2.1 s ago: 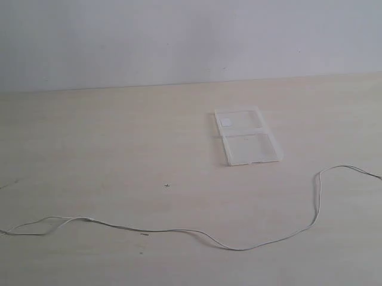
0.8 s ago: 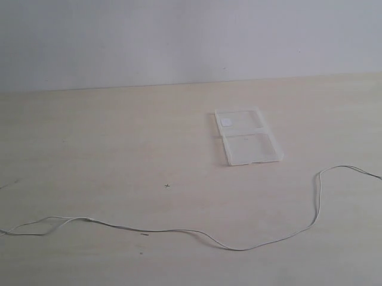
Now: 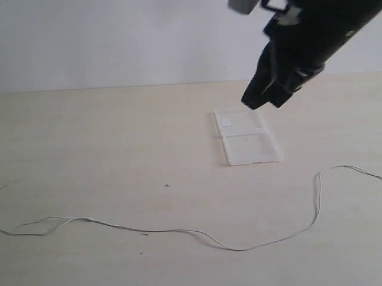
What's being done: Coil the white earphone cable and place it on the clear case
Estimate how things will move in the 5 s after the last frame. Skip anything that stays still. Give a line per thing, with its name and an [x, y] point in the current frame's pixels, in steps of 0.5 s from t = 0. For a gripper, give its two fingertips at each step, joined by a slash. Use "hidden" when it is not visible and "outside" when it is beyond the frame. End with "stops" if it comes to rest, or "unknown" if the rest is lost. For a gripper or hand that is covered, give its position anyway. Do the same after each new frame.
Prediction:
white earphone cable: [191, 231] [191, 231] [191, 231] [191, 231] [191, 231] [191, 231] [181, 209] [159, 156] [170, 122] [214, 116] [257, 110]
robot's right gripper: [250, 102]/[250, 102] [196, 191]/[202, 172] [201, 231]/[207, 211] [203, 240]/[210, 220] [203, 245]/[212, 226] [208, 240]/[211, 233] [216, 230]/[217, 229] [180, 117]/[181, 116] outside outside outside

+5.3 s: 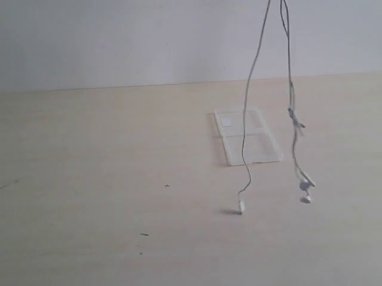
white earphone cable: [281, 107] [195, 101] [266, 110] [255, 113] [261, 112] [264, 109] [253, 103] [248, 104] [242, 100] [241, 98] [238, 85]
robot's left gripper: outside outside outside [87, 103]/[88, 104] [138, 98]/[154, 110] [172, 86]/[195, 100] [197, 80]/[220, 95] [209, 75]/[234, 90] [235, 82]/[262, 104] [240, 91]/[241, 91] [223, 86]/[224, 86]

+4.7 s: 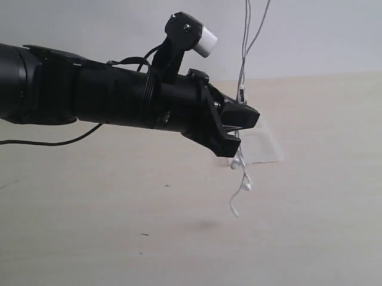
white earphone cable: [242, 98] [246, 69] [261, 66] [239, 72] [194, 69] [211, 76] [210, 82] [206, 84] [182, 95] [186, 104] [184, 102]
robot's left gripper: [236, 90]/[237, 91] [225, 55]/[226, 55] outside outside outside outside outside outside outside outside outside
robot's right gripper: outside outside outside [309, 106]/[324, 96] [312, 120]/[358, 88] [267, 112]/[312, 85] [245, 104]/[298, 78] [219, 124]/[268, 102] [201, 137]/[250, 108] [188, 136]/[238, 101] [175, 141]/[236, 107]

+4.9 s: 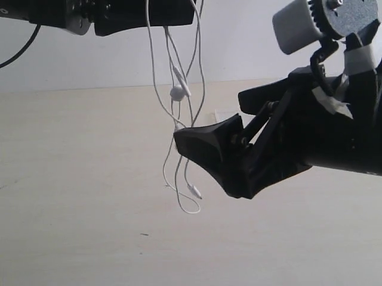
white earphone cable: [181, 101] [196, 102] [194, 94] [196, 99] [204, 96] [214, 92] [214, 91] [219, 86] [224, 86] [226, 81] [228, 78]
robot's left gripper: outside outside outside outside outside outside outside outside outside [221, 23]/[221, 24] [213, 31]/[213, 31]
robot's right gripper: [177, 145]/[237, 109] [173, 131]/[235, 99] [174, 129]/[234, 97] [174, 124]/[234, 93] [175, 124]/[233, 94] [185, 117]/[226, 96] [185, 107]/[226, 87] [190, 102]/[222, 88] [206, 98]/[207, 98] [207, 86]/[208, 85] [235, 41]/[237, 41]

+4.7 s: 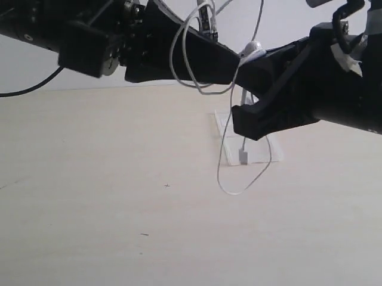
white earphone cable: [226, 77] [229, 79] [233, 80] [237, 80] [241, 77] [245, 73] [246, 75] [241, 85] [236, 95] [237, 99] [235, 100]
robot's left gripper: [215, 36]/[215, 36] [213, 23]/[216, 23] [210, 26]/[230, 17] [202, 47]/[223, 38] [203, 37]/[221, 28] [196, 48]/[214, 44] [185, 67]/[203, 65] [182, 50]/[201, 48] [192, 11]/[193, 11] [196, 2]/[197, 2] outside
robot's right gripper: [228, 73]/[230, 72] [235, 36]/[237, 35] [236, 30]/[237, 30] [238, 30]/[239, 30] [254, 16]/[255, 16] [257, 23]/[258, 22] [256, 29]/[258, 29] [249, 80]/[250, 80] [239, 96]/[241, 96] [212, 103]/[226, 93] [186, 103]/[209, 87]

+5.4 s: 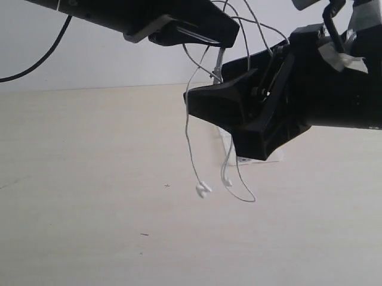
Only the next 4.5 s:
white earphone cable: [222, 92] [214, 100] [219, 89] [214, 85] [201, 73] [196, 67] [214, 71] [228, 77] [238, 76] [246, 69]
robot's left gripper: [211, 6]/[212, 6] outside outside outside outside outside outside outside outside outside
robot's right gripper: [181, 106]/[217, 80] [180, 106]/[219, 79] [186, 98]/[226, 72] [187, 95]/[227, 71] [190, 90]/[231, 68] [185, 98]/[237, 72] [190, 94]/[243, 70] [191, 86]/[244, 63] [193, 81]/[243, 60] [222, 67]/[224, 66]

